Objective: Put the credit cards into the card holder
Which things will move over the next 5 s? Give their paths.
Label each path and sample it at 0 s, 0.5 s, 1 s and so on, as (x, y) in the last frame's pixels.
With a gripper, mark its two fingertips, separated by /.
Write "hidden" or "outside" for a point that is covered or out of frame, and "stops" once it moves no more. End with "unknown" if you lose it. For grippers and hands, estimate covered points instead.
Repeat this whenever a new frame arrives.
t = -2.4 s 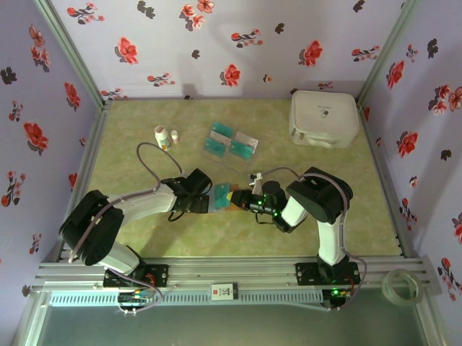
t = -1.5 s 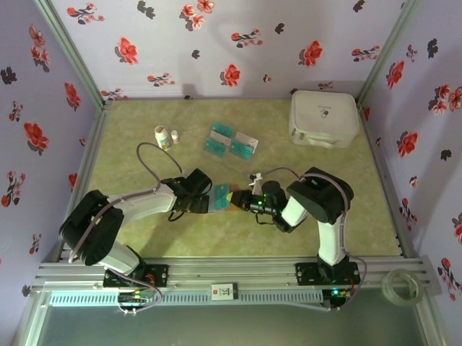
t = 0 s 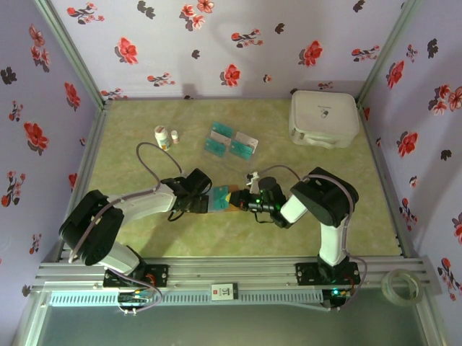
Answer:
brown leather card holder: (219, 199) (220, 199) (220, 200) (219, 200) (221, 200) (227, 200) (228, 200) (228, 200) (227, 200) (224, 200) (221, 200)
robot's left gripper: (175, 202)/(200, 204) (175, 202)/(200, 203) (174, 202)/(200, 204) (173, 202)/(199, 204) (173, 202)/(198, 204) (169, 198)/(194, 198) (161, 197)/(187, 197) (165, 200)/(191, 201) (171, 200)/(196, 202) stops
robot's right gripper: (227, 199)/(228, 199) (228, 199)/(228, 199) (230, 201)/(230, 201) (229, 201)/(229, 201) (222, 199)/(229, 201) (225, 197)/(238, 199) (236, 195)/(248, 195) (244, 196)/(246, 196) (244, 197)/(246, 197) (238, 199)/(239, 199) (230, 202)/(232, 201)

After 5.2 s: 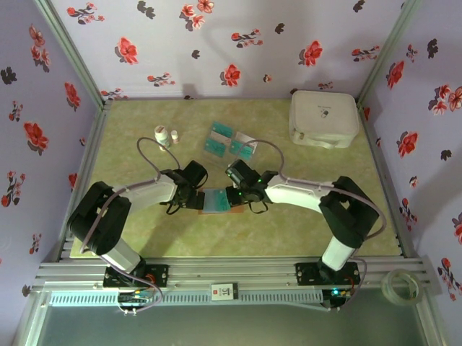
teal credit card: (222, 200) (222, 200) (222, 200) (216, 200) (210, 200) stops
robot's left gripper: (172, 200)/(196, 203) (166, 197)/(191, 198) (167, 196)/(192, 197) (170, 197)/(195, 200) (170, 198)/(195, 200) (163, 196)/(188, 196) (164, 199)/(190, 200) (166, 199)/(191, 200) (166, 199)/(191, 200) (166, 199)/(191, 200) (159, 189)/(186, 188)
robot's right gripper: (232, 197)/(234, 197) (237, 195)/(238, 195) (232, 200)/(234, 200) (225, 201)/(227, 201) (218, 201)/(220, 201) (219, 195)/(221, 195) (221, 199)/(223, 198) (220, 201)/(221, 200) (216, 201)/(217, 201) (214, 199)/(218, 198) (232, 187)/(243, 186)

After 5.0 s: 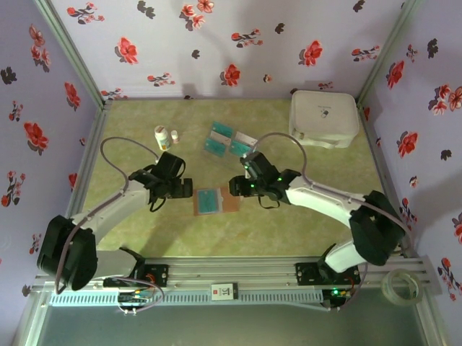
robot's left gripper: (159, 189)/(186, 188) (175, 191)/(199, 188) (185, 194)/(208, 191) (190, 197)/(213, 194) (192, 196)/(214, 194) (193, 192)/(216, 189) (205, 183)/(227, 182) (213, 187)/(234, 185) (217, 191)/(239, 190) (211, 189)/(235, 188) (184, 167)/(208, 162)
robot's right gripper: (233, 187)/(244, 186) (249, 188)/(263, 189) (242, 193)/(253, 193) (246, 195)/(247, 195) (244, 194)/(244, 194) (243, 196)/(243, 196) (241, 194)/(243, 194) (245, 186)/(256, 187) (261, 190)/(273, 192) (259, 189)/(271, 190) (219, 190)/(226, 188)

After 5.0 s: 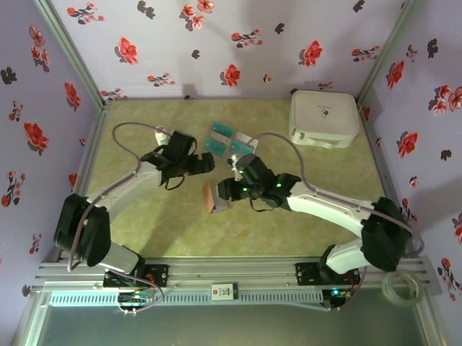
robot's left gripper: (185, 167)/(209, 163) (161, 172)/(185, 164) (168, 177)/(192, 171) (183, 184)/(206, 182) (184, 187)/(208, 186) stops
robot's right gripper: (220, 189)/(227, 188) (210, 198)/(211, 198) (217, 199)/(217, 199) (218, 201)/(218, 201) (217, 200)/(218, 200) (222, 193)/(227, 192) (234, 186)/(242, 185) (232, 185)/(238, 185) (233, 187)/(236, 187) (234, 187)/(234, 187) (228, 186)/(228, 186)

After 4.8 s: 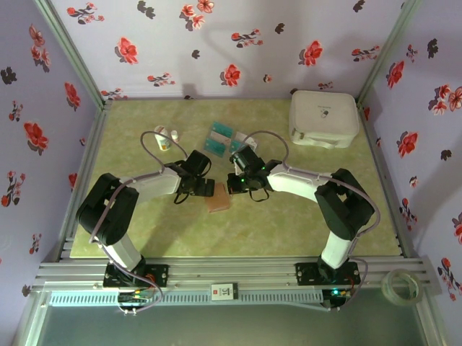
robot's left gripper: (183, 187)/(207, 189) (183, 187)/(207, 189) (184, 187)/(208, 189) (184, 187)/(208, 189) (183, 187)/(207, 189) (183, 187)/(207, 189) (182, 189)/(206, 188) (182, 189)/(206, 188) (172, 181)/(196, 178) (167, 169)/(192, 166) (137, 153)/(165, 151)
robot's right gripper: (231, 187)/(231, 187) (224, 186)/(224, 186) (220, 189)/(220, 189) (219, 192)/(219, 192) (217, 193)/(217, 193) (217, 193)/(217, 193) (217, 195)/(217, 195) (217, 195)/(217, 195) (212, 200)/(219, 198) (221, 185)/(243, 181) (311, 149)/(338, 158)

